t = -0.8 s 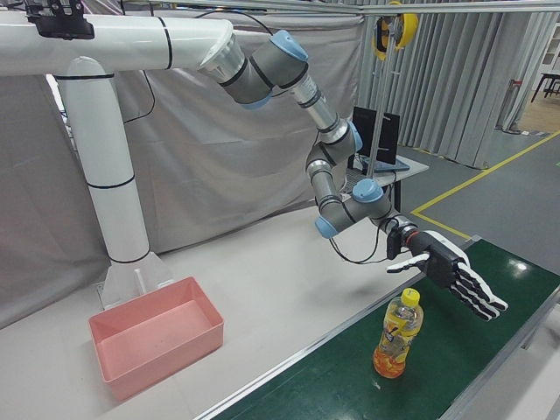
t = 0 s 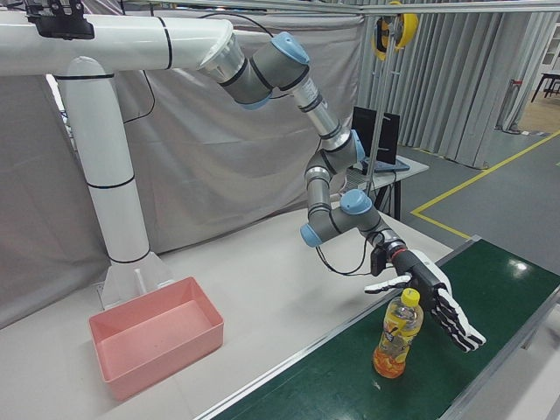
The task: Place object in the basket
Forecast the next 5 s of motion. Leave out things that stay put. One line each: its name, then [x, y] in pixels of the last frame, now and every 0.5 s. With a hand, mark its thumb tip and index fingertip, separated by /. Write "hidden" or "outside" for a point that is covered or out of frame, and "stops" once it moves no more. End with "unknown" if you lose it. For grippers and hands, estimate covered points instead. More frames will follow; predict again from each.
yellow-capped drink bottle: [398, 335] [398, 335] [398, 335] [397, 335] [394, 335] [392, 335] [345, 331] [273, 323] [214, 315] [183, 304] [151, 294]
five-fingered robot hand: [366, 290]/[485, 341] [360, 297]/[480, 355] [355, 305]/[476, 369] [359, 316]/[454, 366] [366, 329]/[425, 356] [374, 342]/[396, 346] [331, 345]/[340, 343] [259, 342]/[267, 343] [200, 336]/[208, 340] [166, 324]/[173, 327] [132, 311]/[139, 315]

